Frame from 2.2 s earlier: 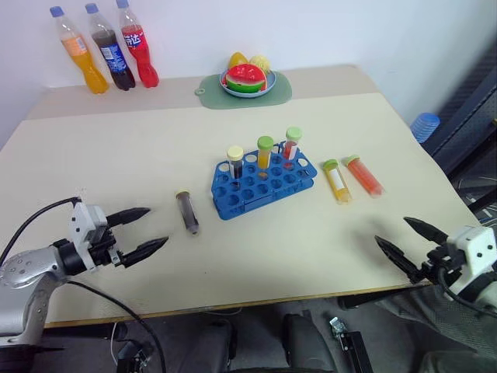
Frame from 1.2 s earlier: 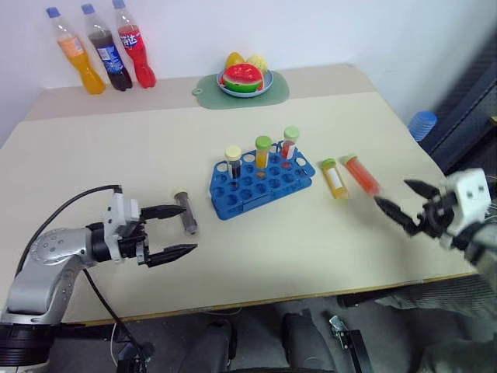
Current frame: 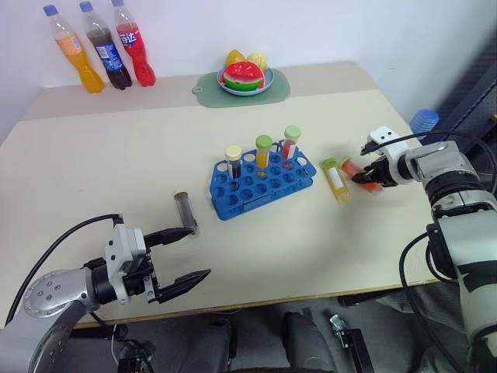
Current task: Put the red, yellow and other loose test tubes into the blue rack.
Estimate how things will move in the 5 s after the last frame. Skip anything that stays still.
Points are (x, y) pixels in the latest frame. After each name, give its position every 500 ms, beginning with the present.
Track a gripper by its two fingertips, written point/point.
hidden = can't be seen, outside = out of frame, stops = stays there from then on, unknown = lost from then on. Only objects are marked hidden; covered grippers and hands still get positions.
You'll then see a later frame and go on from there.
red test tube with green cap: (360, 175) (326, 152) (299, 146) (291, 149) (295, 160) (301, 162) (303, 162) (305, 163) (309, 163) hidden (302, 162)
yellow test tube with green cap: (336, 180) (335, 180) (333, 179) (323, 179) (324, 180) (331, 180) (335, 179) (347, 189) (335, 183) (283, 152) (271, 158)
left gripper: (194, 230)/(211, 270) (198, 227)/(212, 266) (201, 227)/(213, 266) (202, 228)/(215, 267) (206, 225)/(219, 264) (210, 226)/(223, 264) (211, 228)/(223, 268) (210, 225)/(222, 265) (209, 212)/(227, 245) (207, 206)/(229, 234) (203, 208)/(227, 235)
right gripper: (351, 180)/(363, 169) (316, 155)/(331, 147) (288, 147)/(305, 141) (280, 147)/(296, 143) (284, 165)/(309, 149) (305, 170)/(330, 158) (321, 174)/(340, 167) (338, 193)/(349, 184) (325, 185)/(339, 175) (270, 149)/(289, 143) (259, 156)/(276, 152)

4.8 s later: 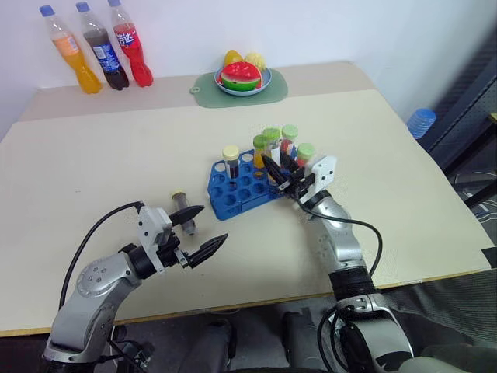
red test tube with green cap: (302, 162) (302, 163) (303, 163) (305, 163) (308, 163) (311, 164) (315, 165) stops
yellow test tube with green cap: (273, 156) (271, 162) (275, 170) (277, 174) (279, 174) (283, 174) (287, 174) stops
dark test tube with cream cap: (183, 213) (184, 213) (186, 212) (187, 212) (195, 204) (213, 183) (232, 162) (254, 160) (263, 169) (265, 177) (264, 183)
blue test tube rack: (259, 181) (259, 181) (260, 181) (262, 181) (264, 181) (267, 181) (271, 180) stops
left gripper: (204, 207)/(228, 234) (195, 207)/(221, 231) (177, 203)/(207, 217) (170, 204)/(193, 210) (195, 194)/(203, 200) (213, 174)/(222, 182) (232, 153)/(240, 164) (252, 154)/(262, 165) (261, 164)/(269, 177) (262, 171)/(272, 185) (261, 176)/(274, 195)
right gripper: (261, 154)/(278, 149) (263, 169)/(281, 160) (274, 198)/(295, 178) (295, 227)/(310, 195) (308, 241)/(316, 200) (310, 240)/(320, 202) (313, 239)/(325, 203) (325, 243)/(341, 207) (336, 243)/(355, 207) (340, 245)/(360, 209) (342, 249)/(365, 214)

